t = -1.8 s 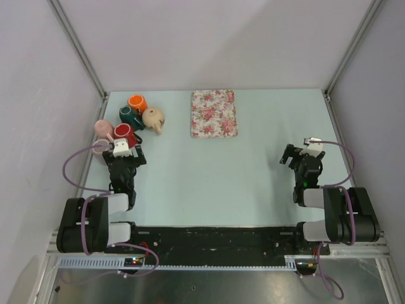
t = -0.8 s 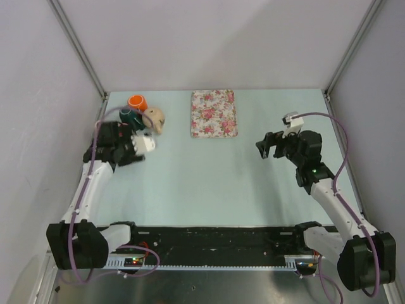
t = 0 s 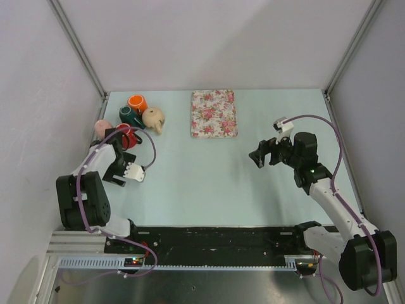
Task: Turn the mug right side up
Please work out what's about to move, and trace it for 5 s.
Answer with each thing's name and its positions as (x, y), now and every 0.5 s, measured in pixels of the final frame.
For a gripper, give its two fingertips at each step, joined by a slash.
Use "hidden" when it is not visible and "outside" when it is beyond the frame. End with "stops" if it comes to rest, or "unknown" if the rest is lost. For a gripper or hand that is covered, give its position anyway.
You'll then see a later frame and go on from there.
mauve mug: (101, 151) hidden (101, 151) (115, 148) (142, 135) (168, 124) (178, 125) (181, 124) (197, 120) (218, 109) (228, 106)
red mug: (126, 135) (126, 135) (126, 135) (130, 132) hidden hidden hidden hidden (141, 131) hidden hidden
robot's left gripper: (114, 163)/(106, 180) (114, 163)/(109, 174) (110, 168)/(110, 169) (125, 168)/(125, 168) (151, 157)/(151, 157) (171, 148)/(171, 148) (182, 148)/(182, 148) (184, 148)/(184, 148) (179, 123)/(183, 146) (150, 135)/(167, 149) (153, 144)/(169, 156)
robot's right gripper: (249, 154)/(266, 146) (250, 154)/(267, 145) (249, 152)/(265, 141) (249, 150)/(265, 139) (242, 148)/(257, 141) (226, 145)/(238, 147) (195, 115)/(199, 122) (179, 124)/(181, 131) (191, 126)/(191, 126) (221, 94)/(221, 94) (221, 116)/(221, 116)

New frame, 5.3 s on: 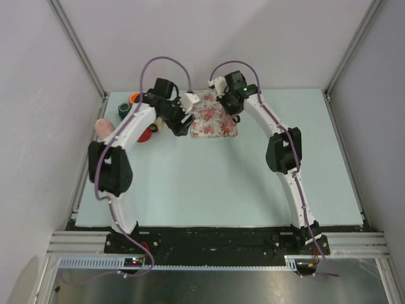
mauve mug: (230, 109) (268, 86) (270, 98) (271, 99) (252, 100) (226, 101) (219, 111) (219, 114) (218, 114) (216, 112) (216, 111)
floral tray: (214, 113) (214, 113) (214, 113) (212, 119) (207, 129) stops
robot's left gripper: (179, 123)/(187, 134) (202, 123)/(205, 137) (202, 136)/(202, 147) (199, 147)/(198, 154) (189, 157)/(187, 166) (190, 136)/(188, 153) (162, 133)/(165, 150) (161, 135)/(164, 151) (149, 117)/(159, 130) (136, 117)/(143, 127) (149, 119)/(153, 129)
robot's right gripper: (229, 112)/(229, 112) (264, 87)/(264, 87) (265, 104)/(265, 103) (268, 100)/(268, 99) (239, 105)/(240, 105) (224, 104)/(225, 104) (217, 117)/(217, 117) (213, 119)/(219, 112) (206, 115)/(219, 101) (207, 119)/(222, 104) (213, 139)/(228, 126)

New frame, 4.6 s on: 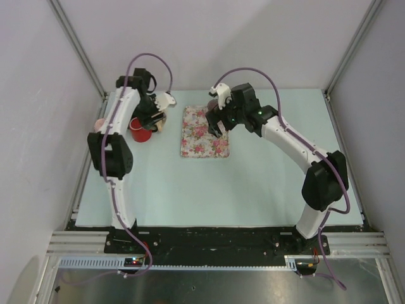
red mug: (141, 130) (140, 131) (139, 132) (134, 134) (130, 137) (129, 142) (140, 144) (163, 136) (183, 126) (195, 121) (203, 122)
robot's left gripper: (143, 118)/(148, 129) (149, 121)/(152, 131) (147, 139)/(148, 146) (142, 137)/(142, 148) (138, 135)/(137, 143) (138, 138)/(138, 138) (147, 136)/(147, 136) (166, 127)/(166, 127) (184, 113)/(184, 113) (190, 105)/(190, 105) (201, 107)/(201, 107)
robot's right gripper: (209, 130)/(224, 117) (214, 138)/(229, 125) (215, 139)/(229, 126) (214, 141)/(228, 128) (212, 143)/(226, 130) (212, 143)/(225, 130) (213, 147)/(226, 134) (206, 145)/(218, 132) (192, 145)/(200, 133) (203, 150)/(208, 132) (216, 148)/(221, 122)

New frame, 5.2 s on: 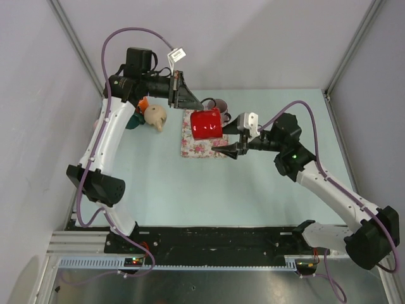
red mug: (206, 123) (205, 123) (214, 121) (218, 126) (220, 133) (219, 130) stops
robot's left gripper: (204, 108)/(204, 108) (195, 102)/(202, 105) (152, 85)/(173, 91) (136, 99)/(157, 105) (135, 99)/(156, 105) (136, 99)/(157, 105) (136, 102)/(155, 113) (161, 118)/(155, 137) (164, 125)/(155, 137) (161, 128)/(159, 130) (165, 126)/(164, 127)
robot's right gripper: (211, 147)/(213, 132) (206, 138)/(206, 138) (208, 130)/(209, 130) (213, 134)/(213, 134) (212, 134)/(212, 135) (208, 125)/(215, 126) (205, 124)/(216, 125) (207, 113)/(226, 110) (217, 138)/(234, 136) (215, 135)/(230, 135) (217, 132)/(232, 132)

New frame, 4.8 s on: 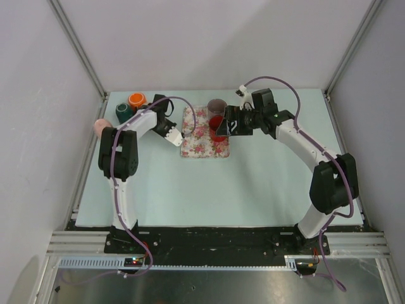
round beige mug: hidden (159, 117) (163, 116) (178, 109) (189, 106) (196, 113) (196, 118) (205, 125) (206, 127) (202, 126) (200, 126)
robot's left gripper: (161, 128)/(161, 128) (173, 124)/(173, 125) (178, 110)/(178, 111) (187, 93)/(187, 94) (195, 91)/(195, 92) (200, 99)/(200, 100) (201, 102)/(201, 103) (190, 80)/(199, 103) (193, 102)/(208, 120) (195, 103)/(206, 114) (199, 110)/(199, 110)
robot's right gripper: (216, 134)/(231, 133) (221, 129)/(237, 129) (224, 133)/(240, 132) (234, 126)/(250, 124) (228, 118)/(243, 114) (216, 106)/(225, 105) (197, 119)/(198, 119) (214, 122)/(215, 122) (220, 124)/(221, 124) (216, 120)/(216, 120) (212, 119)/(214, 119)

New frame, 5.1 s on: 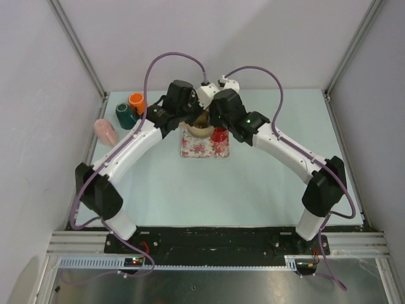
round beige mug: (200, 125) (191, 122) (191, 110) (194, 108) stops
pink mug: (106, 131) (106, 131) (106, 131) (106, 131) (106, 131) (106, 131) (106, 131) (106, 131) hidden hidden (93, 131)
robot's left gripper: (197, 112)/(197, 112) (186, 117)/(186, 117) (188, 102)/(188, 102) (192, 100)/(192, 100) (191, 97)/(193, 99) (184, 85)/(194, 95) (154, 76)/(170, 87) (116, 103)/(134, 112) (113, 131)/(115, 149) (114, 136)/(109, 151) (112, 141)/(111, 145)
robot's right gripper: (208, 117)/(215, 117) (201, 107)/(214, 109) (214, 103)/(228, 107) (225, 114)/(239, 117) (219, 147)/(223, 147) (220, 146)/(220, 146) (220, 137)/(220, 137) (220, 135)/(222, 135) (204, 139)/(221, 137) (207, 151)/(225, 148) (207, 150)/(223, 147)

